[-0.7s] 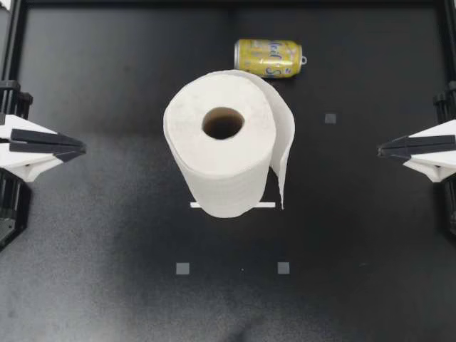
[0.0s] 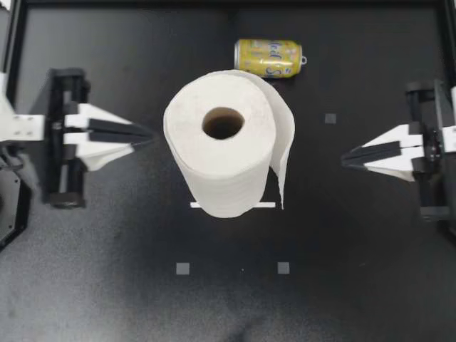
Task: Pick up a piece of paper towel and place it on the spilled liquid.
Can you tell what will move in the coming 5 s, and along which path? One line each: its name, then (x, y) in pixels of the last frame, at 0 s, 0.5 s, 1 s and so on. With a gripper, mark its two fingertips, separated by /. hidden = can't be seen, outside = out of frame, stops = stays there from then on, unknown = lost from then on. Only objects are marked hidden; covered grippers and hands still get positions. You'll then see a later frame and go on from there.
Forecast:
white paper towel sheet: (274, 132) (275, 132) (275, 132) (275, 131) (276, 130) (278, 125) (279, 119) (280, 117) (283, 118) (299, 126) (312, 144)
left gripper: (155, 134)/(155, 139) (178, 128)/(178, 133) (202, 122)/(202, 126) (211, 120)/(211, 124) (210, 120)/(210, 124) (209, 120)/(209, 125) (209, 120)/(209, 125) (209, 120)/(209, 125) (209, 120)/(209, 124) (210, 118)/(210, 122) (212, 113)/(212, 118)
right gripper: (341, 162)/(341, 157) (327, 180)/(328, 176) (312, 198)/(315, 194) (289, 197)/(308, 186) (268, 180)/(306, 161) (273, 154)/(310, 137) (276, 135)/(311, 123) (282, 123)/(303, 118) (291, 119)/(297, 119) (311, 124)/(316, 123) (342, 131)/(347, 131)

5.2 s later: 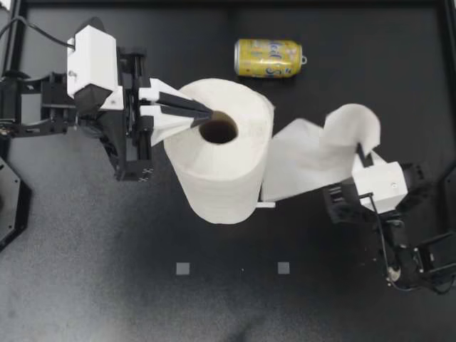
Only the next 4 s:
white paper towel sheet: (321, 151) (367, 144) (386, 143) (358, 109) (358, 101) (351, 97) (343, 90) (333, 80) (328, 75)
left gripper: (213, 112)/(213, 117) (212, 112)/(212, 117) (212, 112)/(212, 117) (213, 112)/(213, 116) (214, 111)/(214, 116) (208, 117)/(208, 122) (201, 120)/(201, 124) (189, 115)/(189, 119) (180, 109)/(180, 115)
right gripper: (358, 143)/(363, 143) (414, 141)/(419, 140) (428, 136)/(432, 134) (378, 108)/(381, 105) (380, 82)/(383, 80) (373, 76)/(375, 73) (361, 67)/(364, 63) (348, 56)/(350, 52) (343, 52)/(345, 48)

